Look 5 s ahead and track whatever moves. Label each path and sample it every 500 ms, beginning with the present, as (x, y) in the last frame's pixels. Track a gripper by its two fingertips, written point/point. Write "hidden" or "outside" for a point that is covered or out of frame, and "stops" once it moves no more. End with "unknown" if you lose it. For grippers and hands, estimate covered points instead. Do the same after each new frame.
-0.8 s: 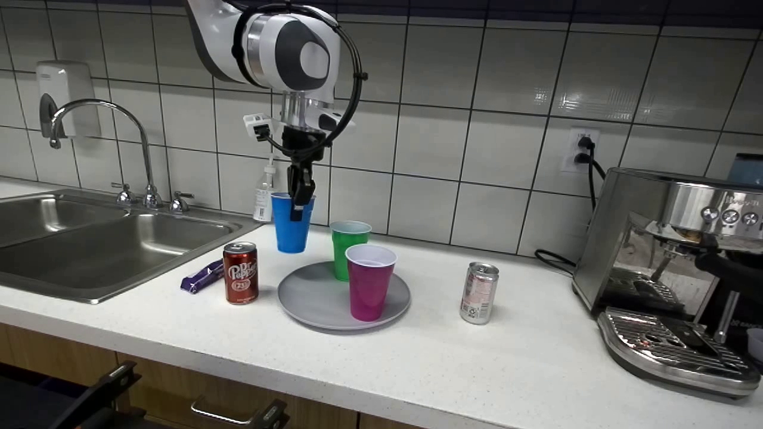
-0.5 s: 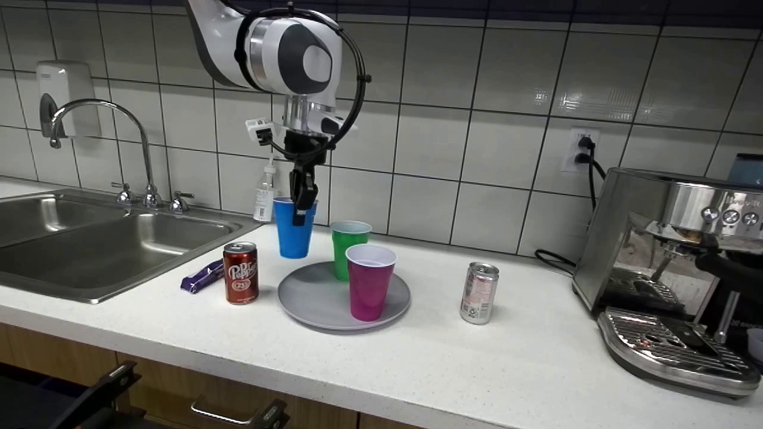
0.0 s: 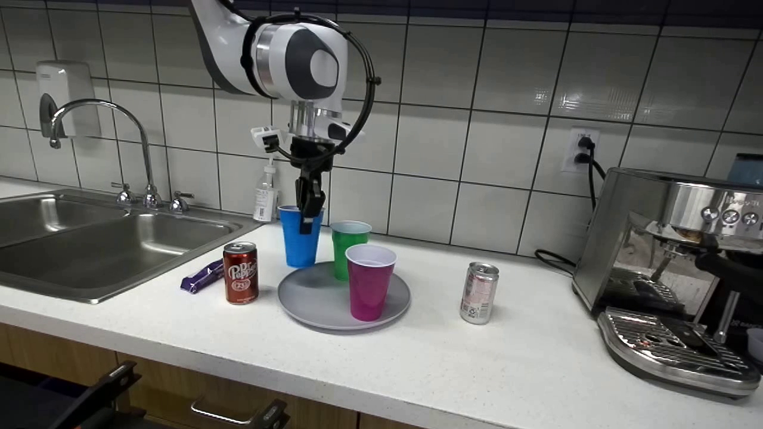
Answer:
blue plastic cup: (300, 235) (302, 240) (308, 248) (310, 254) (309, 261) stops
gripper: (305, 234)/(305, 234) (306, 239)/(306, 239) (314, 246)/(314, 246) (315, 252)/(314, 251) (314, 258)/(314, 258) (319, 260)/(311, 250) (324, 243)/(310, 227) (317, 222)/(300, 208) (310, 215)/(287, 202) (310, 216)/(282, 206) (310, 216)/(282, 206)

